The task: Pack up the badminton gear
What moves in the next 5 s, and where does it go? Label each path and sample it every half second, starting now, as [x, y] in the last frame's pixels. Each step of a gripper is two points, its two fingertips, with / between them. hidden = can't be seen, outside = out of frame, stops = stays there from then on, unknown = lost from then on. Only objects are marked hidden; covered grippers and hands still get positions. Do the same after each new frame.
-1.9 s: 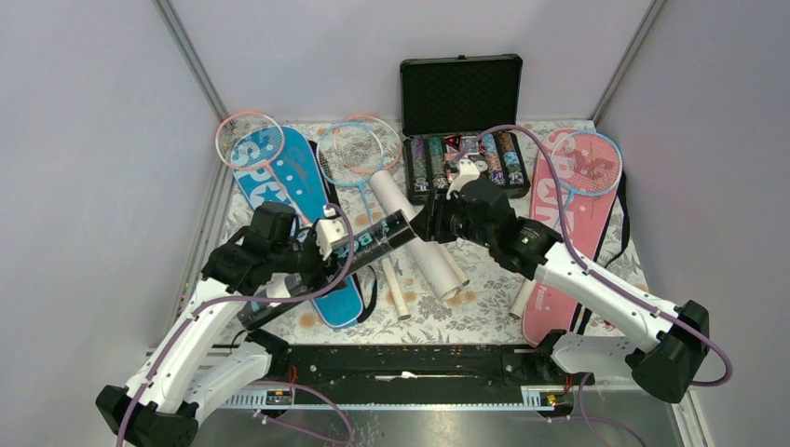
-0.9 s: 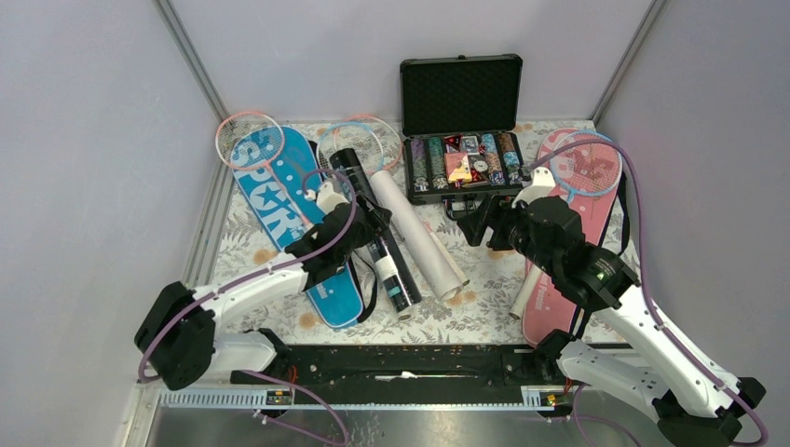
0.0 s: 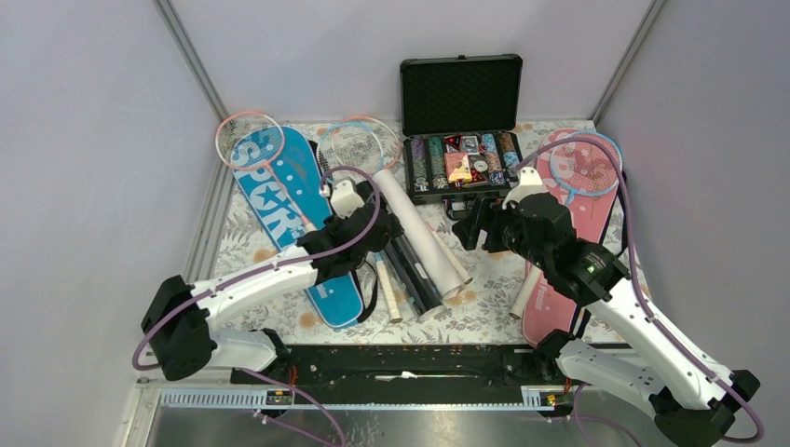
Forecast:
blue racket bag: [300, 220] [300, 220] [300, 220] [300, 220] [300, 220] [300, 220] [294, 223] [284, 228] [284, 228] [283, 230] [275, 234]
blue badminton racket: [365, 212] [365, 212] [365, 212] [365, 212] [365, 212] [364, 212] [361, 214] [356, 214] [352, 216] [356, 227] [358, 235]
robot's left gripper: [362, 233]/[395, 218] [278, 248]/[306, 224] [256, 266]/[282, 237] [265, 279]/[290, 252] [261, 272]/[284, 244] [264, 271]/[282, 243] [264, 268]/[281, 241] [272, 267]/[293, 243] [297, 237]/[315, 213] [320, 236]/[336, 214] [344, 231]/[358, 215]
robot's right gripper: [454, 226]/[481, 223] [425, 236]/[438, 236] [382, 258]/[390, 256] [367, 241]/[374, 237] [367, 247]/[374, 242] [365, 247]/[375, 240] [370, 245]/[370, 245] [365, 238]/[365, 238] [358, 234]/[358, 234] [361, 247]/[361, 247] [368, 258]/[368, 258]

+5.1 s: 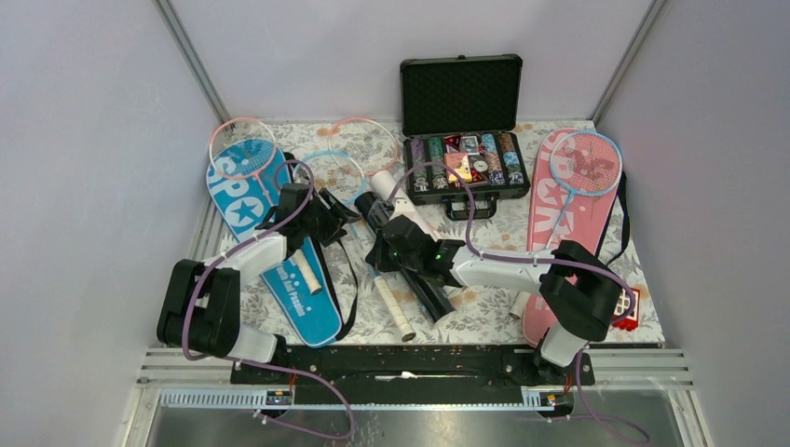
blue badminton racket: [358, 236] [356, 230] [346, 210] [373, 183] [399, 164] [412, 167] [418, 162] [422, 163] [422, 164] [417, 191] [416, 189]
pink badminton racket: [268, 196] [267, 198] [267, 198] [267, 198] [266, 198] [279, 192] [316, 174] [337, 177] [346, 189] [349, 200] [349, 200]
robot's left gripper: [347, 231]/[359, 216] [355, 221]/[355, 220] [346, 210]/[350, 206] [280, 214]/[296, 199] [270, 232]/[282, 222] [283, 220]/[285, 219] [340, 203]/[342, 202] [355, 210]/[356, 209] [350, 220]/[364, 215] [316, 200]/[334, 192] [298, 215]/[313, 207]
robot's right gripper: [368, 258]/[368, 258] [366, 260]/[370, 259] [361, 252]/[361, 252] [387, 228]/[387, 228] [418, 227]/[418, 227] [430, 229]/[430, 229] [435, 226]/[435, 226] [438, 228]/[438, 228] [438, 228]/[438, 228] [431, 239]/[431, 239] [430, 239]/[430, 239]

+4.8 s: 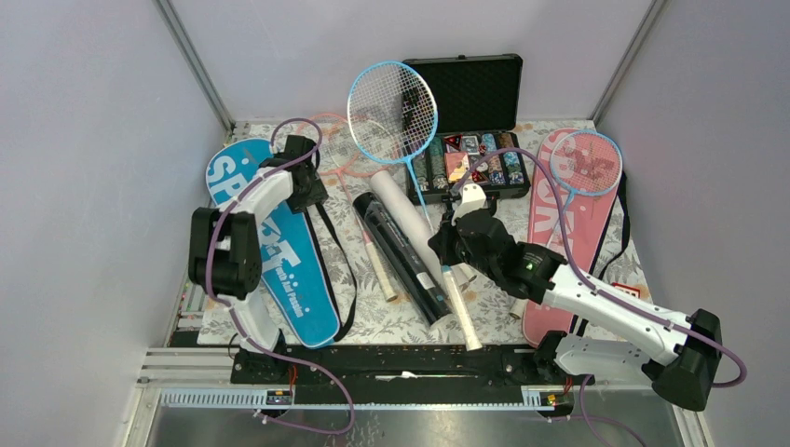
blue racket bag: [273, 235] [273, 235] [283, 235] [291, 239] [295, 243] [299, 242] [305, 244] [308, 242] [311, 236] [307, 231] [299, 229]
blue badminton racket: [417, 191] [415, 186] [404, 208] [387, 230] [383, 240] [380, 244] [363, 248] [341, 240] [331, 230] [324, 227] [316, 227]
robot's left gripper: [304, 209]/[321, 202] [299, 217]/[304, 215] [298, 204]/[299, 203] [303, 212]/[304, 211] [305, 214]/[306, 214] [307, 213]/[308, 213] [313, 215]/[314, 214] [321, 215]/[322, 214] stops
robot's right gripper: [431, 241]/[431, 241] [429, 237]/[429, 237] [423, 249]/[423, 249] [402, 272]/[402, 272] [401, 274]/[401, 274] [406, 277]/[406, 277] [378, 278]/[378, 278] [346, 264]/[346, 264] [344, 253]/[344, 253] [343, 249]/[343, 249] [327, 254]/[327, 254]

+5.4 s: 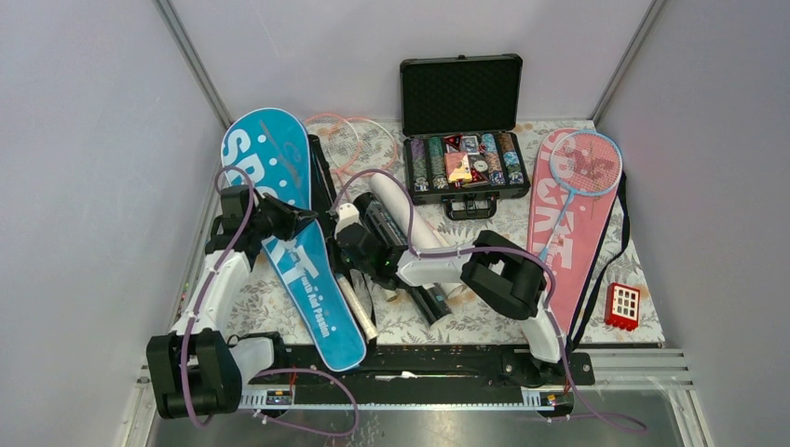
blue racket bag: [294, 231] [300, 241] [306, 251] [306, 252] [300, 255] [294, 258] [289, 256] [288, 250] [286, 246] [289, 241] [294, 236]
robot's left gripper: [316, 215]/[316, 213] [314, 217]/[315, 216] [305, 218]/[306, 217] [304, 217]/[305, 216] [307, 223]/[307, 222] [307, 229]/[307, 228] [305, 225]/[305, 223] [298, 251]/[314, 229] [313, 280]/[334, 266] [322, 284]/[324, 283] [337, 268]/[338, 267]
robot's right gripper: [324, 255]/[324, 255] [324, 259]/[332, 256] [347, 249]/[361, 245] [360, 290]/[372, 281] [364, 300]/[370, 295] [350, 297]/[356, 293] [342, 295]/[350, 293] [346, 287]/[353, 285] [342, 277]/[350, 274] stops

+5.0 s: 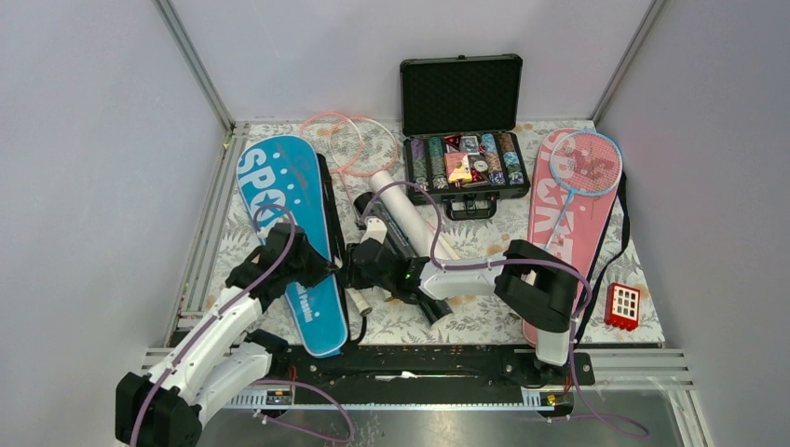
robot's left gripper: [336, 268]/[337, 267] [333, 274]/[338, 269] [305, 282]/[324, 273] [321, 273]/[322, 273] [333, 270]/[334, 270] [337, 276]/[337, 275] [337, 281]/[337, 280] stops

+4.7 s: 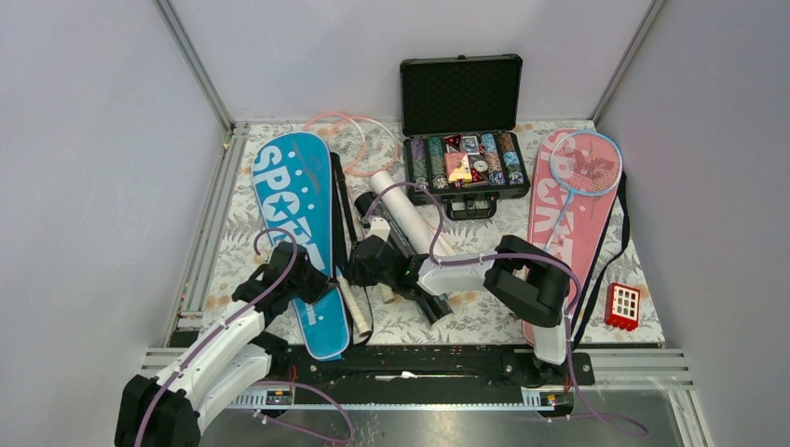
blue racket bag: [302, 235] [301, 235] [301, 235] [324, 214] [307, 216] [312, 215] [322, 218] [326, 220] [322, 229] stops
blue badminton racket: [316, 228] [314, 230] [314, 230] [323, 207] [307, 218] [312, 212] [320, 211] [326, 213] [326, 222] stops
robot's left gripper: [335, 283]/[336, 282] [335, 282]/[336, 281] [336, 281]/[336, 280] [341, 258]/[342, 258] [331, 276]/[332, 275] [319, 259]/[319, 258] [321, 276]/[322, 275] [326, 269]/[327, 268] [330, 284]/[331, 283] [328, 294]/[342, 282] [330, 291]/[337, 286]
robot's right gripper: [345, 272]/[351, 272] [342, 273]/[351, 272] [341, 270]/[341, 270] [344, 233]/[344, 233] [339, 247]/[339, 247] [335, 244]/[335, 244] [339, 252]/[339, 252] stops

